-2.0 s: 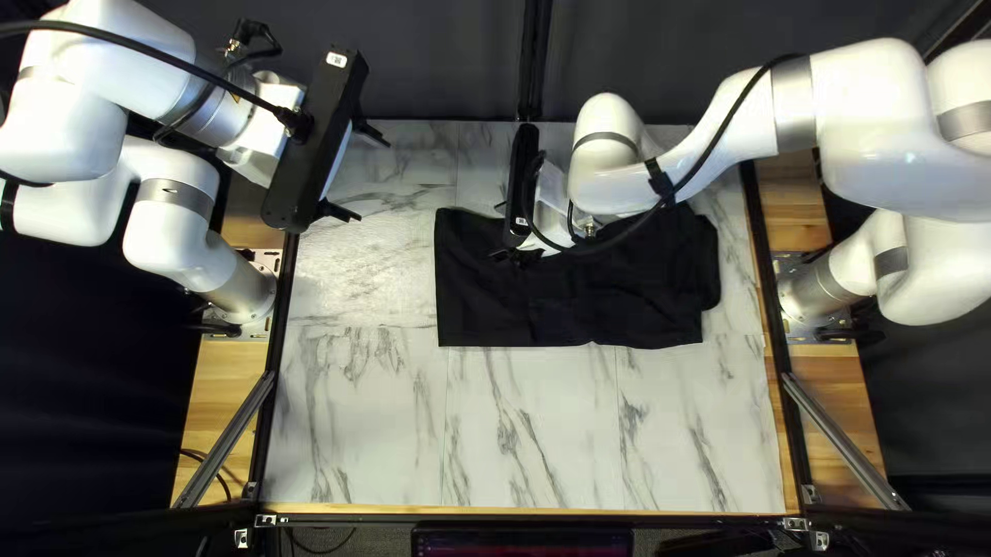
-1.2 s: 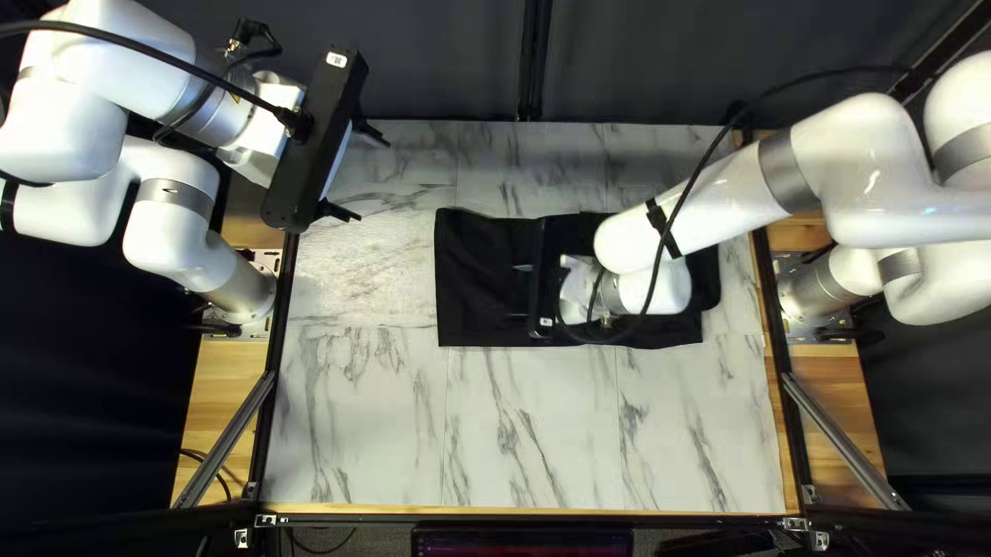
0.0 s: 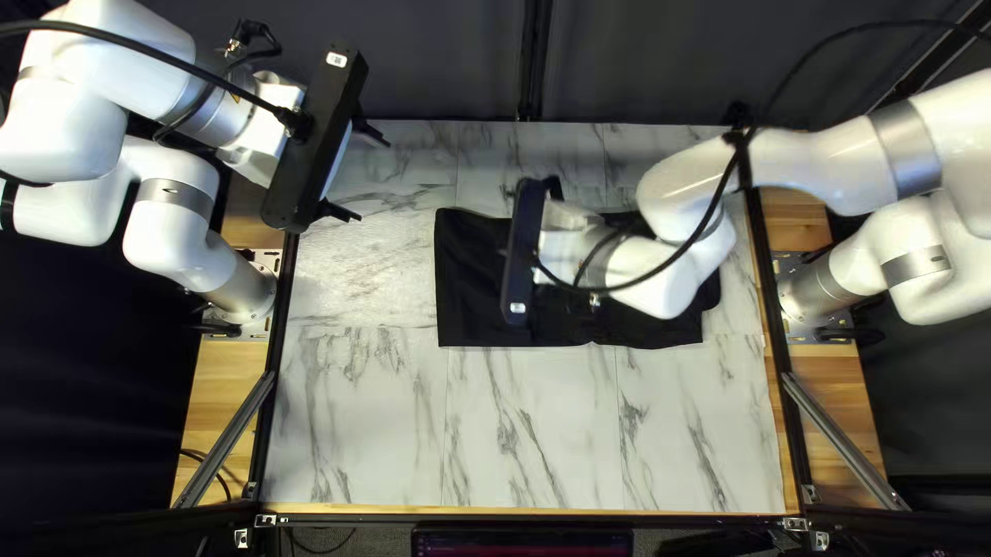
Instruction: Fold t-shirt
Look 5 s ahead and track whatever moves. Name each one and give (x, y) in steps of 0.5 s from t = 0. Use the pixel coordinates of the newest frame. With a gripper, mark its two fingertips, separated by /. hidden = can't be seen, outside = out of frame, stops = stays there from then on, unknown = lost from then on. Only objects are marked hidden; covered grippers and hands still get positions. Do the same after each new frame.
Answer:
right gripper: (508, 195)/(499, 252) (489, 110)/(479, 167) (483, 39)/(480, 97) (493, 52)/(502, 108) (503, 65)/(523, 119) (511, 83)/(534, 133) (506, 136)/(540, 175) (501, 152)/(537, 191) (489, 172)/(524, 206) (476, 192)/(512, 221) (468, 201)/(503, 228)

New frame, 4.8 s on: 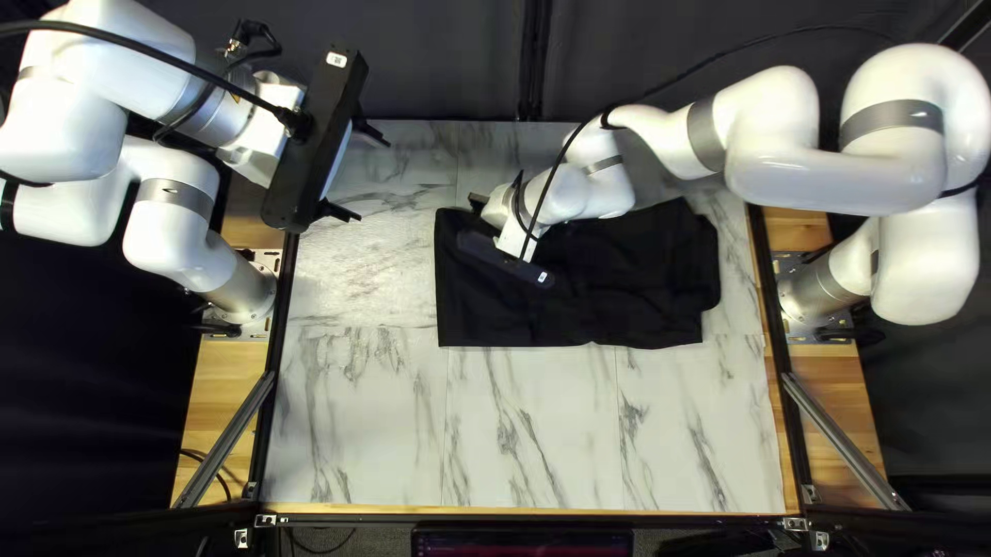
right gripper: (468, 200)/(503, 226) (468, 204)/(502, 230) (482, 218)/(489, 224) (488, 231)/(493, 236) (497, 239)/(502, 244) (508, 243)/(513, 248) (524, 237)/(528, 242) (536, 230)/(541, 235) (542, 221)/(550, 227) (527, 249)/(551, 268) (515, 283)/(552, 311)

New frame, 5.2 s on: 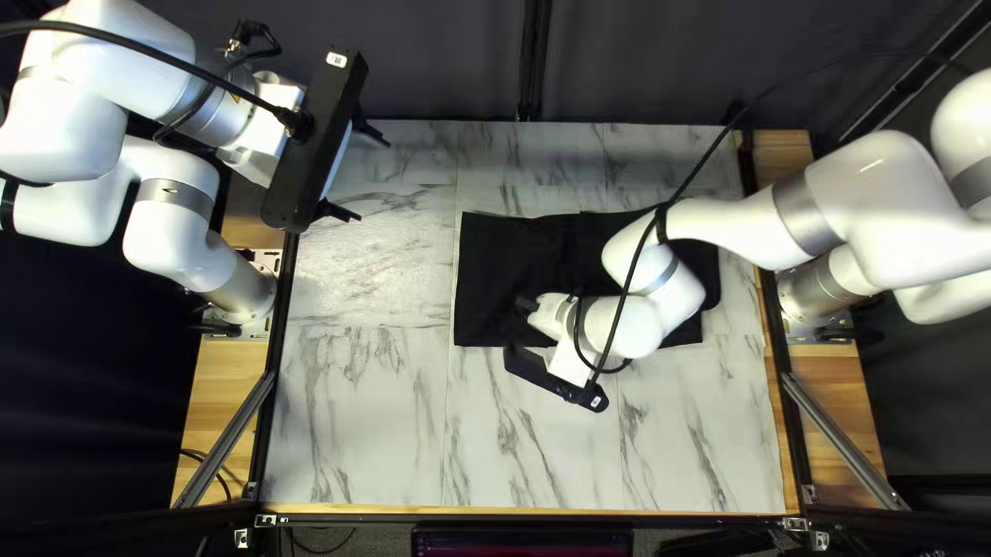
right gripper: (514, 300)/(551, 326) (516, 315)/(533, 328) (525, 324)/(532, 330) (540, 328)/(545, 333) (551, 330)/(555, 335) (555, 324)/(561, 330) (552, 274)/(574, 291) (547, 215)/(584, 241) (545, 208)/(583, 232) (534, 206)/(574, 222) (534, 212)/(563, 221)

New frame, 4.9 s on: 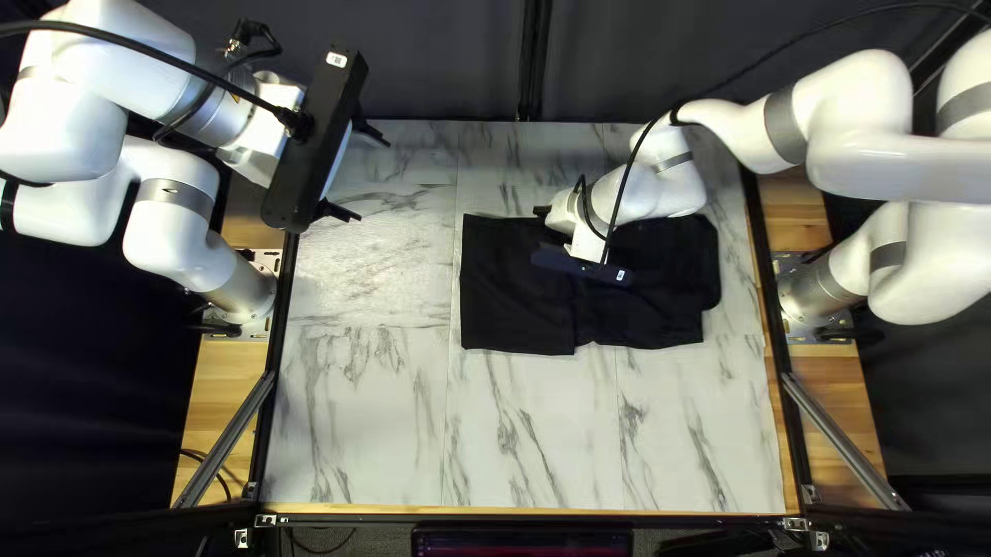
right gripper: (533, 212)/(567, 223) (540, 210)/(552, 215) (553, 203)/(557, 206) (549, 208)/(568, 214) (546, 212)/(579, 223) (543, 255)/(587, 264) (537, 288)/(579, 296) (534, 315)/(572, 322) (547, 327)/(565, 331) (557, 334)/(561, 337) (562, 335)/(567, 338)

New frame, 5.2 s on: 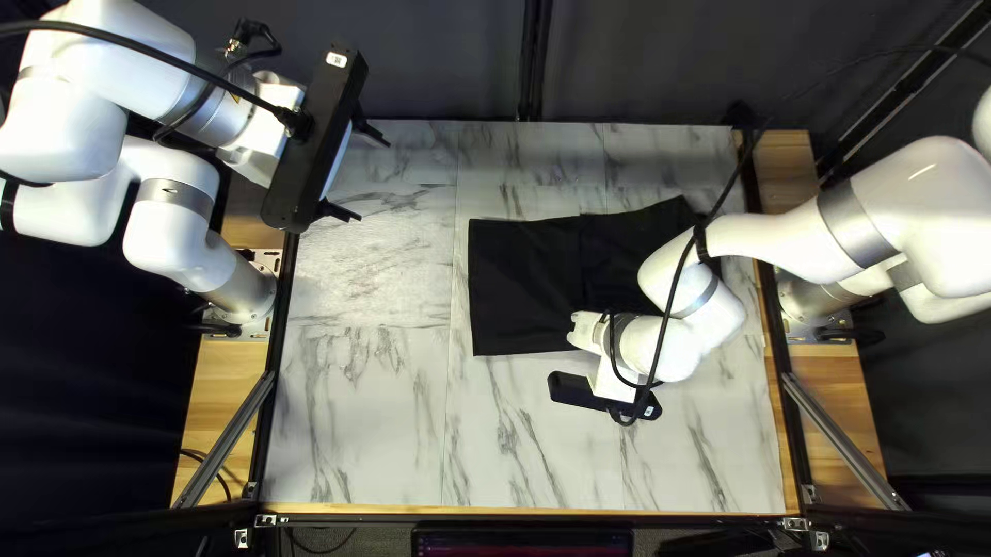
right gripper: (565, 336)/(570, 339) (565, 335)/(575, 339) (557, 323)/(595, 334) (568, 318)/(607, 330) (578, 313)/(619, 326) (605, 317)/(647, 331) (632, 317)/(673, 332) (647, 310)/(686, 330) (662, 319)/(698, 343) (667, 315)/(698, 340) (665, 318)/(682, 332)

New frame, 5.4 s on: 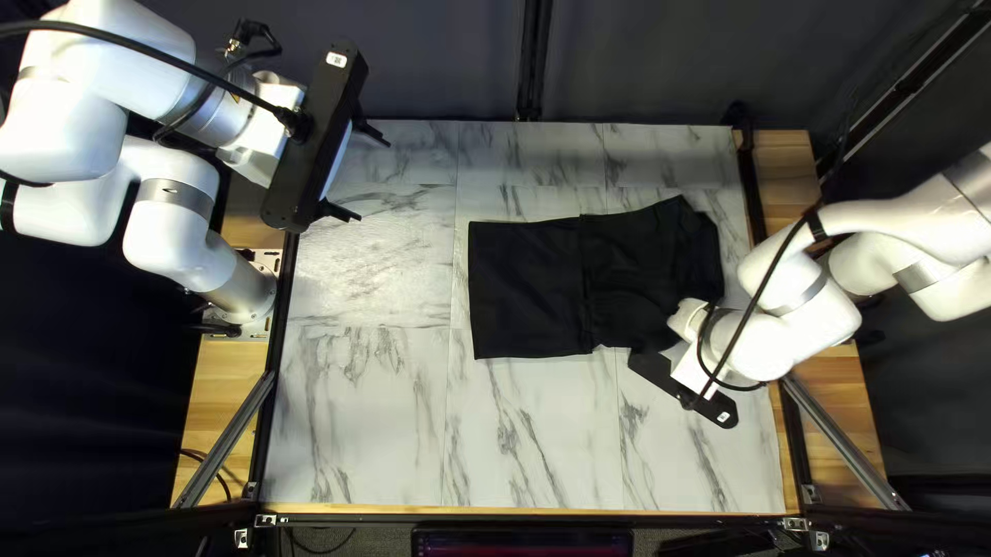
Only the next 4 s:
black t-shirt: (593, 282) (589, 282) (574, 286) (560, 285) stops
right gripper: (664, 320)/(669, 325) (615, 290)/(620, 295) (562, 286)/(566, 291) (528, 310)/(532, 313) (530, 297)/(571, 306) (607, 252)/(649, 264) (642, 226)/(679, 237) (643, 227)/(670, 235) (644, 227)/(660, 233)

